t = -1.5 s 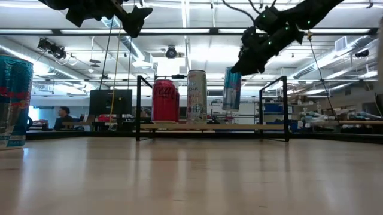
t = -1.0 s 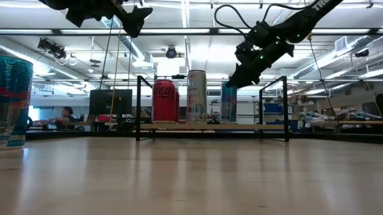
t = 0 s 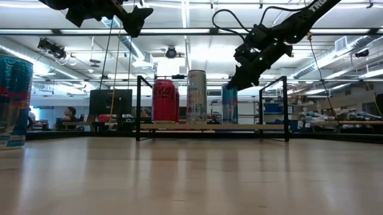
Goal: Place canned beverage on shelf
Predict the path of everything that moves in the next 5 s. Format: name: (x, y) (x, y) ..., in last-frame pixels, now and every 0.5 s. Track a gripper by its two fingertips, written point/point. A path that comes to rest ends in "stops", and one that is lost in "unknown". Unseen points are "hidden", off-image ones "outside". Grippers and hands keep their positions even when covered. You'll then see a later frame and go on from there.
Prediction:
robot's right gripper: (227, 87)/(231, 90) (225, 88)/(229, 92) (223, 86)/(228, 92) (226, 38)/(226, 57) outside/(259, 10) outside outside outside outside outside outside

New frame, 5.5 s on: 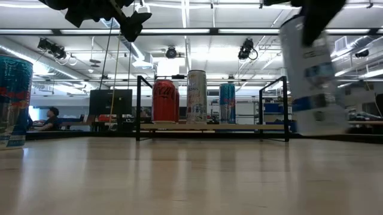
white Celsius Arctic Vibe can: (312, 76) (253, 62) (257, 81) (257, 90) (256, 97) (255, 100) stops
robot's left gripper: (150, 14)/outside (145, 1)/outside outside outside outside outside outside outside outside outside outside
robot's right gripper: (309, 46)/(298, 64) (246, 45)/(247, 50) (248, 66)/(252, 70) (249, 81)/(252, 84) (250, 87)/(253, 91) (249, 87)/(253, 91) (249, 86)/(253, 90) (251, 75)/(255, 78) (253, 41)/(255, 51) (253, 42)/(249, 57) (249, 43)/(240, 59)

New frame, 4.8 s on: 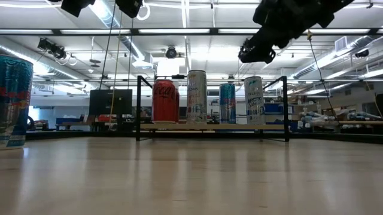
robot's left gripper: outside outside outside outside outside outside outside outside (162, 6)/outside (148, 15)/outside (101, 39)/(109, 13)
robot's right gripper: (248, 45)/(242, 61) (249, 36)/(238, 53) (245, 25)/(233, 43) (246, 31)/(235, 47) (245, 29)/(234, 47) (251, 36)/(239, 54) (253, 32)/(240, 51) (251, 29)/(237, 47) stops

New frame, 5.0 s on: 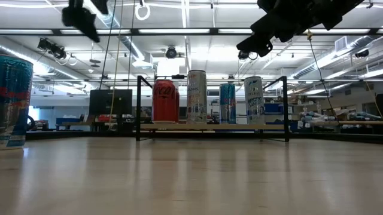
blue Red Bull can: (10, 102) (10, 102) (10, 102) (10, 102) (11, 102) (13, 103) (47, 93) (90, 80) (133, 67) (161, 74) (185, 87)
robot's left gripper: (101, 39)/(109, 13) (64, 44)/(78, 22) (41, 51)/(55, 37) (16, 58)/(33, 52) (3, 77)/(21, 71) (4, 84)/(20, 78) (18, 80)/(26, 73) (68, 70)/(75, 57) (124, 59)/(128, 46) (172, 53)/(171, 43) (184, 72)/(183, 64)
robot's right gripper: (252, 30)/(238, 48) (251, 28)/(237, 46) (251, 29)/(237, 46) (251, 29)/(237, 47) (251, 28)/(236, 45) (250, 27)/(236, 44) (250, 27)/(236, 44) (250, 27)/(236, 44) (250, 28)/(236, 44) (243, 24)/(233, 41) (249, 33)/(238, 52)

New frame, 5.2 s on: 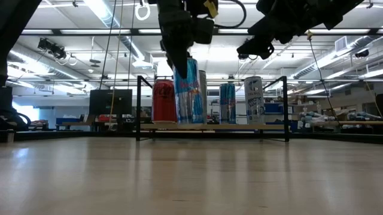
blue Red Bull can: (189, 94) (187, 100) (182, 110) (179, 110) (178, 110) (179, 110) (180, 110) (180, 110) (181, 110) (178, 110) (183, 110)
robot's left gripper: (184, 81)/(183, 73) (184, 87)/(182, 80) (185, 95)/(183, 88) (177, 98)/(175, 91) (176, 97)/(175, 90) (177, 97)/(176, 90) (180, 97)/(180, 90) (178, 97)/(180, 90) (178, 98)/(181, 90) (176, 98)/(178, 92) (180, 98)/(184, 91)

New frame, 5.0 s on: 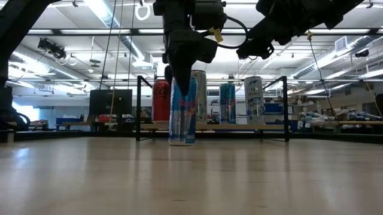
blue Red Bull can: (183, 110) (183, 110) (183, 110) (183, 110) (183, 110) (183, 110) (183, 110) (183, 110) (183, 110) (187, 108) (209, 95)
robot's left gripper: (180, 98)/(184, 91) (177, 93)/(181, 83) (165, 72)/(167, 59) (155, 62)/(156, 48) (143, 47)/(143, 32) (132, 32)/(131, 14) (125, 22)/(122, 2) stops
robot's right gripper: (247, 37)/(237, 53) (247, 37)/(237, 53) (268, 34)/(247, 52) (253, 33)/(239, 50) outside/(223, 6) outside/(200, 15) (184, 38)/(185, 50) (187, 56)/(186, 69) (185, 78)/(183, 86) (183, 86)/(182, 92) (204, 40)/(203, 49)

